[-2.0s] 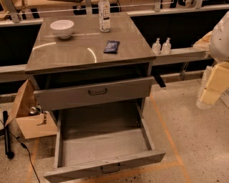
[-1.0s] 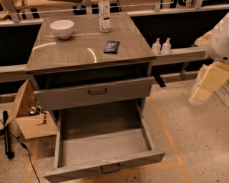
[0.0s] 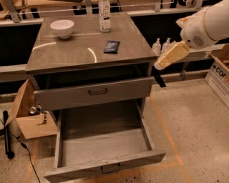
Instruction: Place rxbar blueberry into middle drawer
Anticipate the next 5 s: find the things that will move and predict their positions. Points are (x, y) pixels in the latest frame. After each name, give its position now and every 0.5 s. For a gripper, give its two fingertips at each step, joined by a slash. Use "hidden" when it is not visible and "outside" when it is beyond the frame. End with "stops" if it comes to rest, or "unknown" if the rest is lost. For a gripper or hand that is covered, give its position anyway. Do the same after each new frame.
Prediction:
robot gripper with yellow fingers: (156, 67)/(177, 22) (142, 57)/(167, 23) (131, 48)/(162, 22) (126, 44)/(158, 22) (121, 40)/(154, 22) (113, 35)/(147, 24) (97, 28)/(135, 30) (97, 26)/(135, 32) (96, 26)/(135, 33) (95, 27)/(133, 36) (94, 29)/(132, 38)

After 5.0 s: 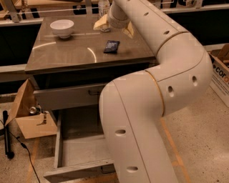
dark blue RXBAR blueberry bar: (112, 47) (112, 47) (112, 47) (112, 47) (112, 47) (111, 47) (111, 47) (109, 47) (108, 43) (105, 40) (105, 39)
robot gripper with yellow fingers: (94, 29)/(132, 38) (92, 32)/(129, 40) (92, 36)/(128, 41) (93, 38)/(128, 42) (96, 42)/(126, 45) (103, 46)/(121, 46) (105, 45)/(117, 45) (104, 45)/(116, 45) (102, 41)/(114, 41) (98, 38)/(111, 39) (98, 37)/(111, 37)

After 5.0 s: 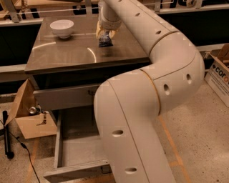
dark blue RXBAR blueberry bar: (105, 39) (101, 34) (99, 35) (96, 55) (96, 62) (93, 81) (87, 102) (88, 115) (89, 127) (90, 136) (90, 139)
robot gripper with yellow fingers: (98, 37)/(111, 37) (93, 31)/(107, 31) (90, 31)/(106, 30) (87, 52)/(102, 49) (86, 60)/(101, 56) (83, 79)/(97, 76) (79, 100)/(92, 98) (80, 112)/(93, 110) (81, 124)/(93, 122) (82, 133)/(94, 131) (83, 136)/(94, 134)

